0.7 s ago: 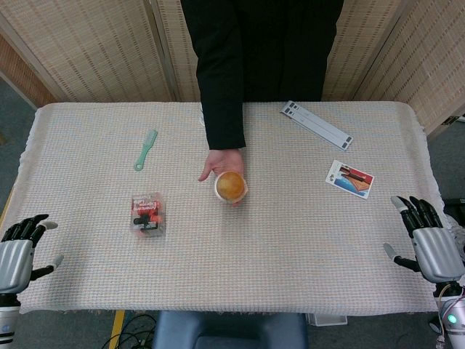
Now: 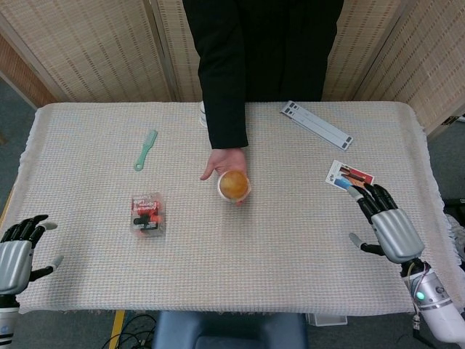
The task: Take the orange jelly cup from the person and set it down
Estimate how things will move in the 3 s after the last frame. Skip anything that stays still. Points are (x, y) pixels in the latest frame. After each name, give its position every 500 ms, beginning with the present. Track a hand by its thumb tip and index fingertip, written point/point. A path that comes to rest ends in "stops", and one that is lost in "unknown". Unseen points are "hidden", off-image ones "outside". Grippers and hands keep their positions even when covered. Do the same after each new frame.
orange jelly cup: (234, 186) (235, 185) (234, 183) (255, 185) (290, 198) (299, 212) (297, 209)
left robot hand: (62, 257)/(56, 226) (57, 261)/(52, 230) (50, 264)/(43, 234) (49, 266)/(42, 236) (53, 265)/(46, 235) stops
right robot hand: (350, 234)/(348, 188) (272, 211)/(253, 165) (238, 196)/(222, 161) (254, 193)/(242, 171) (289, 207)/(278, 186) (303, 219)/(294, 197) (321, 213)/(310, 178)

